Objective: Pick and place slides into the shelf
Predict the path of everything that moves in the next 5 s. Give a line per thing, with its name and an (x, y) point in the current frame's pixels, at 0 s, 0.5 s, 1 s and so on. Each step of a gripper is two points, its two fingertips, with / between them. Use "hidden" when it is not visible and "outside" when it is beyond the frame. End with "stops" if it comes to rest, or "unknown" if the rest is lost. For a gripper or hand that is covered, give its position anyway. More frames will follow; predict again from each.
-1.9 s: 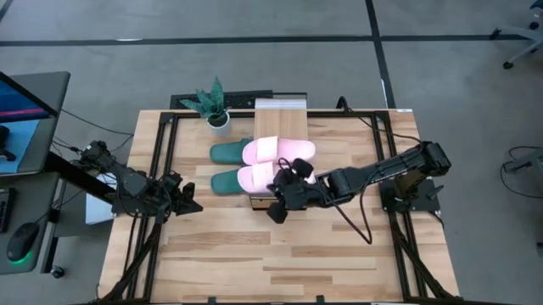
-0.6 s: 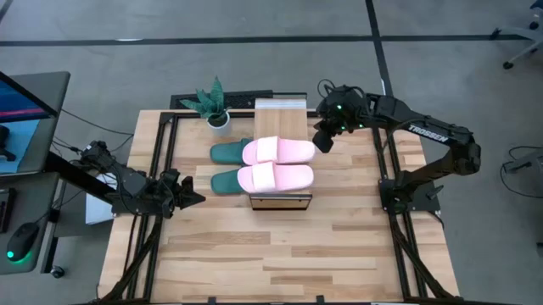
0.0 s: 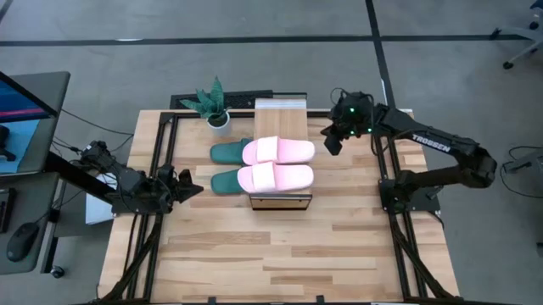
robot's left gripper: (203, 188)/(203, 188) (203, 188)/(203, 188) (204, 189)/(204, 189) (204, 189)/(204, 189) (204, 181)/(204, 181) (204, 188)/(204, 188) (212, 186)/(212, 186) (218, 188)/(218, 189) (218, 189)/(221, 189) (193, 174)/(196, 174) (198, 183)/(201, 182)
robot's right gripper: (321, 133)/(321, 133) (311, 140)/(311, 140) (308, 147)/(308, 147) (317, 135)/(317, 135) (341, 102)/(341, 102) (333, 107)/(333, 107) (337, 129)/(337, 129) (337, 138)/(337, 138) (337, 140)/(337, 140) (337, 142)/(337, 142) (339, 146)/(339, 146)

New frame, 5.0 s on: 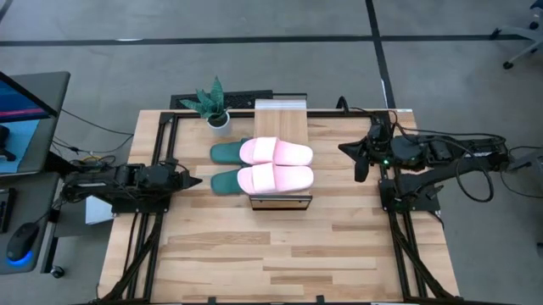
green slide: (241, 180) (241, 180) (241, 180) (241, 180) (241, 180) (240, 181) (239, 182) (238, 183) (232, 183) (225, 182) (222, 185)
robot's left gripper: (198, 183)/(201, 182) (198, 184)/(203, 182) (200, 185)/(205, 183) (207, 184)/(212, 183) (210, 186)/(215, 185) (215, 187)/(220, 186) (218, 186)/(219, 185) (215, 186)/(216, 186) (198, 176)/(200, 176) (196, 177)/(197, 177) (197, 182)/(198, 182)

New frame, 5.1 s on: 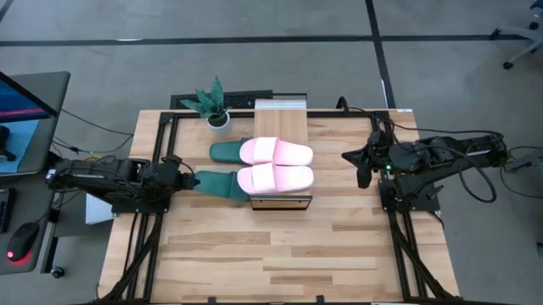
green slide: (221, 186) (222, 187) (215, 177) (202, 160) (187, 144) (204, 123) (228, 101) (251, 72) (273, 74) (283, 86) (283, 96)
robot's left gripper: (197, 182)/(198, 182) (197, 183)/(198, 183) (190, 172)/(192, 172) (169, 153)/(170, 154) (153, 142)/(154, 142) (147, 118)/(149, 118) (187, 98)/(188, 99) (210, 72)/(211, 72) (234, 73)/(235, 73) (245, 83)/(246, 83) (247, 95)/(248, 95)

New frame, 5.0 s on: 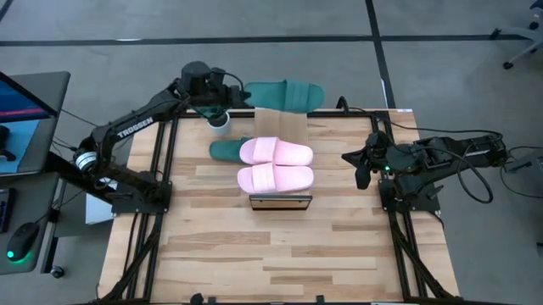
green slide: (283, 96) (281, 99) (282, 105) (282, 116) (282, 125) (281, 128) (280, 129) (281, 131) stops
robot's left gripper: (247, 95)/(248, 95) (247, 100)/(248, 99) (246, 104)/(248, 104) (250, 118)/(251, 118) (251, 124)/(252, 124) (250, 128)/(251, 128) (247, 131)/(251, 132) stops

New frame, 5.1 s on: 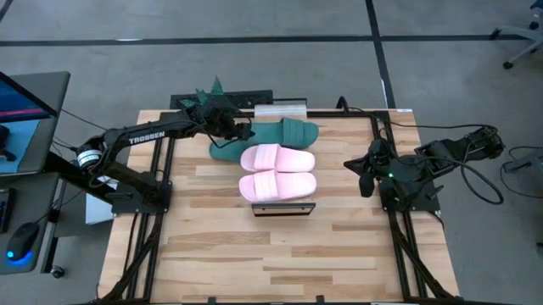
robot's left gripper: (245, 133)/(253, 134) (241, 133)/(249, 135) (232, 116)/(238, 118) (189, 121)/(194, 124) (190, 141)/(193, 143) (187, 148)/(193, 151) (202, 156)/(209, 156) (198, 151)/(205, 149) (204, 149)/(210, 148) stops
robot's right gripper: (344, 164)/(344, 164) (344, 164)/(344, 164) (345, 164)/(345, 164) (347, 157)/(347, 157) (348, 155)/(348, 155) (340, 164)/(340, 164) (343, 165)/(343, 165) (345, 174)/(345, 174) stops

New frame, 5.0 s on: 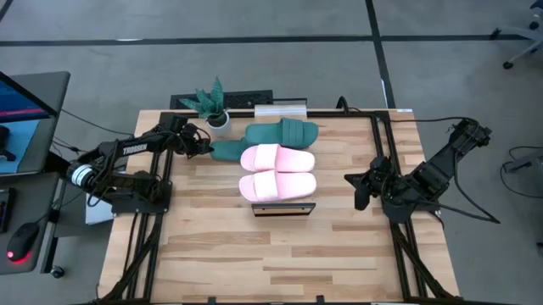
green slide: (239, 152) (241, 152) (241, 153) (240, 154) (240, 156) (228, 153) (216, 150) (208, 146) (200, 139) (193, 130) (189, 125)
robot's left gripper: (206, 150)/(213, 150) (212, 147)/(219, 147) (211, 146)/(218, 146) (217, 149)/(223, 150) (215, 155)/(216, 156) (200, 151)/(201, 151) (189, 148)/(191, 148) (177, 146)/(178, 146) (165, 141)/(167, 141) (152, 135)/(154, 135) (161, 105)/(162, 105)

